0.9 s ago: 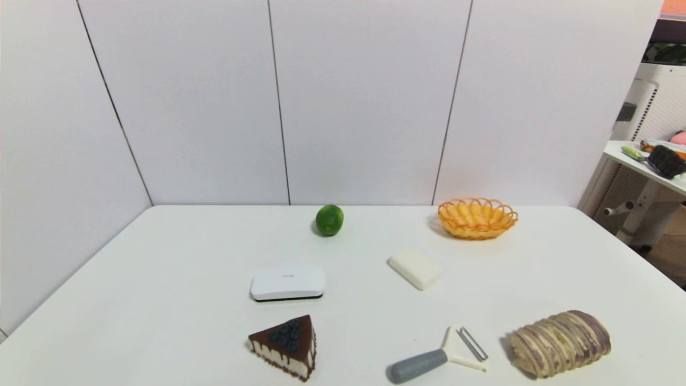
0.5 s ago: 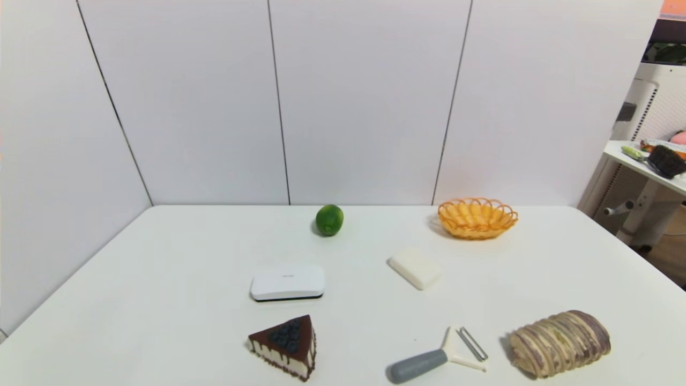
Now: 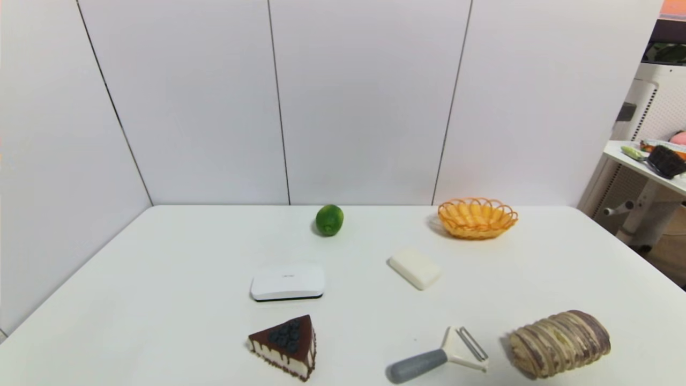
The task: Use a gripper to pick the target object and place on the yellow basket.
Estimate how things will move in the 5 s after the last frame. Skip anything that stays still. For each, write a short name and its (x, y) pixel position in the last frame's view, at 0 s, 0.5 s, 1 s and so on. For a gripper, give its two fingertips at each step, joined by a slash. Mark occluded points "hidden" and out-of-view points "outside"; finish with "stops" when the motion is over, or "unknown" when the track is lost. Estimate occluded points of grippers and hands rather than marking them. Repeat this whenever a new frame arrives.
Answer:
white whiteboard eraser: (287, 283) (287, 283) (287, 283) (287, 283) (287, 283) (287, 283) (286, 283) (289, 274) (333, 215) (424, 173) (476, 196)
robot's right gripper: outside (405, 188)/(428, 136) (292, 268)/(310, 217) (283, 302)/(299, 254) (283, 309)/(299, 261) (281, 305)/(301, 260) (288, 298)/(299, 272) (292, 291)/(303, 266) (335, 218)/(346, 197) (434, 173)/(442, 155) (483, 208)/(484, 188)

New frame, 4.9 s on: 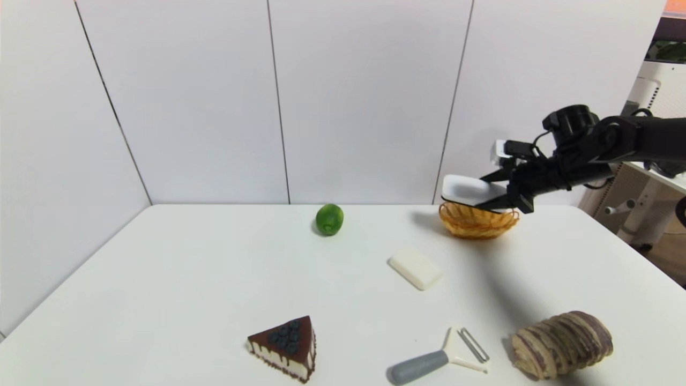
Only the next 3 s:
white whiteboard eraser: (475, 193) (480, 211) stops
robot's right gripper: (480, 203)/(482, 183) (487, 219)/(488, 197) (498, 214)/(502, 185) (568, 237)/(589, 207) (662, 352)/outside outside outside

